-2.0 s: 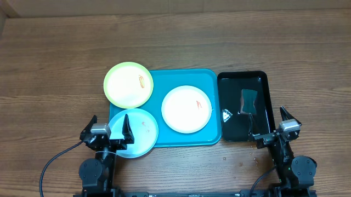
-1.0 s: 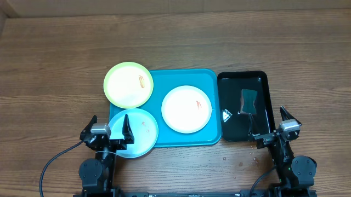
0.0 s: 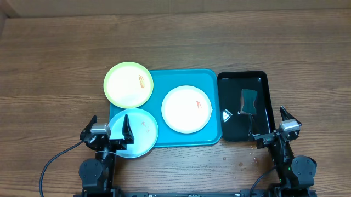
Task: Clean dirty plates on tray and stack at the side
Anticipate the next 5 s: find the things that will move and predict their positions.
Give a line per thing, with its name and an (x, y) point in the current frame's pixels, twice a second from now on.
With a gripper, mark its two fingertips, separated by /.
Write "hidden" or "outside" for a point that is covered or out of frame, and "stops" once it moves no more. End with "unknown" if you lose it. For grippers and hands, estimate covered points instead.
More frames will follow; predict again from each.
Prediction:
robot's left gripper: (97, 116)/(126, 115) (97, 116)/(126, 115) (97, 116)/(126, 115) (97, 116)/(126, 115) (97, 116)/(126, 115) (97, 116)/(126, 115) (97, 116)/(126, 115) (101, 117)/(130, 117) (103, 124)/(133, 127) (118, 121)/(141, 120) (133, 117)/(133, 117)
robot's right gripper: (250, 115)/(279, 108) (250, 115)/(279, 108) (250, 115)/(279, 108) (250, 115)/(279, 108) (250, 115)/(279, 108) (250, 115)/(279, 108) (250, 115)/(279, 108) (250, 115)/(279, 108) (250, 115)/(279, 108) (246, 118)/(272, 111) (256, 104)/(286, 100)

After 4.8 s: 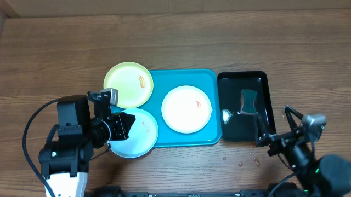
robot's left gripper: (133, 118)/(134, 118) (135, 119)/(139, 118) (145, 104)/(166, 104) (151, 105)/(169, 106) (153, 105)/(169, 105) (154, 103)/(170, 103) (153, 103)/(168, 103) (153, 105)/(167, 104) (156, 111)/(164, 111) (158, 108)/(164, 108) (158, 110)/(164, 109)
robot's right gripper: (256, 115)/(285, 108) (253, 87)/(282, 86) (248, 99)/(276, 105) (250, 98)/(268, 102) (246, 97)/(260, 101) (240, 103)/(254, 106) (243, 104)/(253, 105) (248, 106)/(248, 107) stops

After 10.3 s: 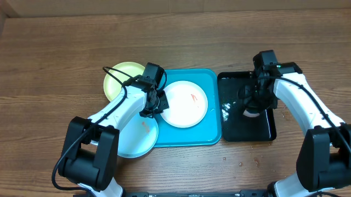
green sponge: (252, 104) (253, 85) (209, 86) (196, 92) (196, 96) (193, 98) (186, 99) (191, 98) (239, 88) (244, 97) (247, 103)
robot's right gripper: (251, 107)/(251, 107) (252, 88)/(252, 88) (208, 92)/(208, 92) (197, 94)/(197, 94) (198, 99)/(198, 99) (197, 102)/(198, 102) (185, 111)/(185, 111) (188, 98)/(188, 98) (238, 91)/(238, 91) (246, 102)/(246, 102) (240, 100)/(257, 100)

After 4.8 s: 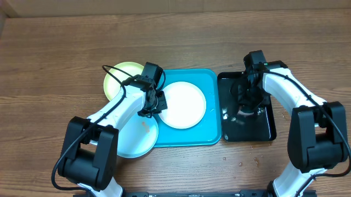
white plate: (182, 105) (182, 105) (182, 105) (183, 101) (188, 87) (201, 83) (225, 90) (245, 90) (253, 95) (253, 97) (245, 94)
robot's left gripper: (157, 110)/(158, 110) (155, 111)/(159, 110) (158, 109)/(159, 109) (159, 104)/(159, 104) (160, 86)/(160, 86) (180, 78)/(180, 78) (200, 87)/(200, 87) (220, 85)/(220, 85) (239, 88)/(239, 88) (241, 89)/(241, 89) (228, 86)/(228, 86)
robot's right gripper: (240, 106)/(253, 106) (249, 86)/(271, 89) (274, 84)/(299, 94) (274, 79)/(299, 89) stops

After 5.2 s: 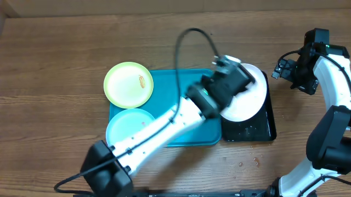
white plate: (241, 92) (184, 71) (117, 68) (71, 87) (70, 102) (75, 108) stops
robot's left gripper: (216, 83)/(216, 83) (160, 74)/(161, 74) (92, 82)/(92, 82) (46, 107)/(46, 106) (54, 125)/(54, 125) (59, 130)/(67, 117) (79, 107)/(87, 96) (121, 114)/(131, 109) (105, 125)/(119, 119) (100, 145)/(116, 137) (101, 144)/(113, 138)

